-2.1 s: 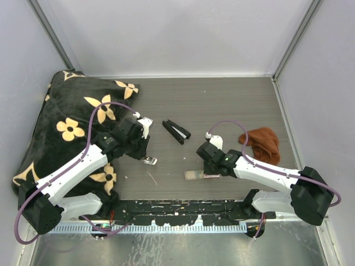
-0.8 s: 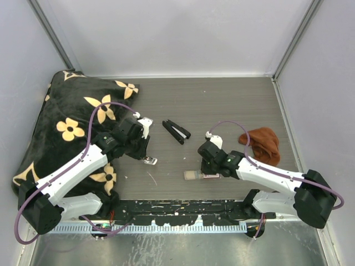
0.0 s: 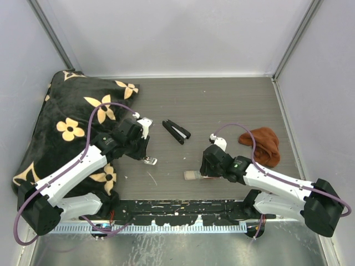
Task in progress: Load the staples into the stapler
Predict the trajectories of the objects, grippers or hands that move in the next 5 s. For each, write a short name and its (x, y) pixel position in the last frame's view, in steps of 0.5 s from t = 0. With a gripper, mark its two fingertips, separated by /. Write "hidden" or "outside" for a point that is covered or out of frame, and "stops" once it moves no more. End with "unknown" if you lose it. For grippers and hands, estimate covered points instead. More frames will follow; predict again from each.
robot's right gripper: (201, 171)/(208, 171) (201, 172)/(210, 171) (200, 173)/(209, 172) (199, 173)/(206, 172) (198, 171)/(204, 170) (196, 171)/(200, 170) (198, 173)/(202, 172) (198, 174)/(202, 174) (197, 173)/(201, 173) (195, 172)/(198, 172) (199, 173)/(202, 173)

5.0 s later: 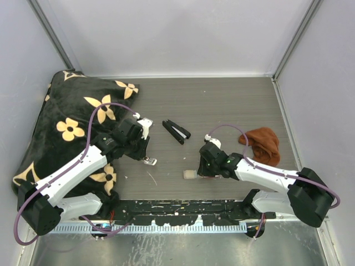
small white stapler: (147, 160) (147, 160) (147, 160) (149, 162) (153, 165) (156, 169) (157, 169) (159, 170) (160, 169) (164, 168) (165, 168)
robot's left gripper: (140, 152)/(144, 154) (140, 152)/(144, 154) (140, 152)/(144, 154) (140, 152)/(144, 154) (142, 154)/(146, 157) (150, 160)/(154, 163) stops
robot's right gripper: (199, 173)/(201, 173) (203, 172)/(206, 172) (209, 172)/(213, 171) (208, 172)/(214, 171) (198, 163)/(206, 162) (172, 170)/(180, 171) (167, 172)/(174, 173) (165, 173)/(171, 174) (167, 174)/(170, 175) (171, 170)/(173, 171) (173, 171)/(175, 171)

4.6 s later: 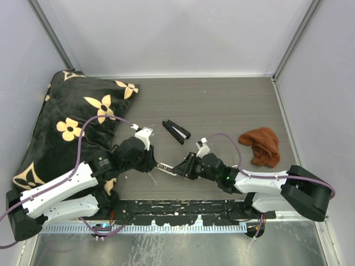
small white stapler: (165, 168) (165, 169) (165, 170) (165, 173) (168, 174) stops
robot's left gripper: (151, 162)/(156, 163) (151, 162)/(155, 163) (148, 162)/(153, 164) (136, 162)/(150, 165) (135, 163)/(151, 167) (146, 157)/(161, 163) (160, 164)/(166, 167) (157, 168)/(163, 169) (154, 165)/(162, 167) (155, 166)/(163, 168) (157, 166)/(165, 169)
robot's right gripper: (172, 170)/(174, 170) (173, 171)/(174, 171) (173, 173)/(175, 173) (175, 176)/(177, 176) (181, 177)/(182, 177) (182, 174)/(184, 175) (179, 174)/(181, 175) (175, 176)/(177, 177) stops

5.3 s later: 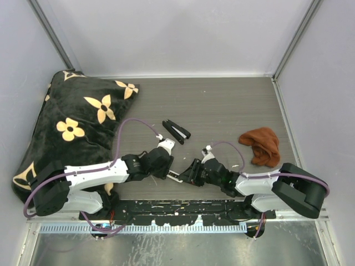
small white stapler: (172, 175) (177, 176) (181, 176) (184, 176) (183, 174) (181, 173) (179, 171) (178, 170) (178, 170) (173, 167) (168, 165)
robot's left gripper: (160, 167)/(168, 171) (165, 167)/(172, 171) (169, 166)/(176, 171) (171, 166)/(178, 171) (162, 162)/(174, 171) (153, 154)/(169, 161) (160, 156)/(168, 158) (162, 157)/(168, 158) (163, 158)/(166, 158) (157, 155)/(161, 156) (150, 154)/(154, 155)
robot's right gripper: (178, 177)/(182, 179) (182, 178)/(186, 180) (186, 179)/(191, 182) (189, 180)/(191, 181) (189, 179)/(190, 180) (188, 180)/(189, 181) (188, 180)/(189, 181) (188, 181)/(189, 181) (189, 181)/(190, 181) (184, 176)/(186, 177) (183, 178)/(187, 180)

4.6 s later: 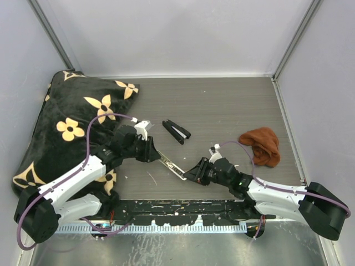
small white stapler: (171, 166) (167, 164) (162, 163) (160, 164) stops
robot's left gripper: (155, 154)/(159, 156) (148, 154)/(153, 155) (144, 149)/(149, 150) stops
robot's right gripper: (183, 175)/(186, 177) (183, 177)/(188, 180) (184, 165)/(195, 166) (210, 170)/(220, 170) (209, 171)/(217, 171) (208, 171)/(214, 171) (207, 172)/(213, 172) (209, 174)/(215, 173) (210, 173)/(215, 173) (211, 173)/(214, 173) (205, 172)/(208, 171)

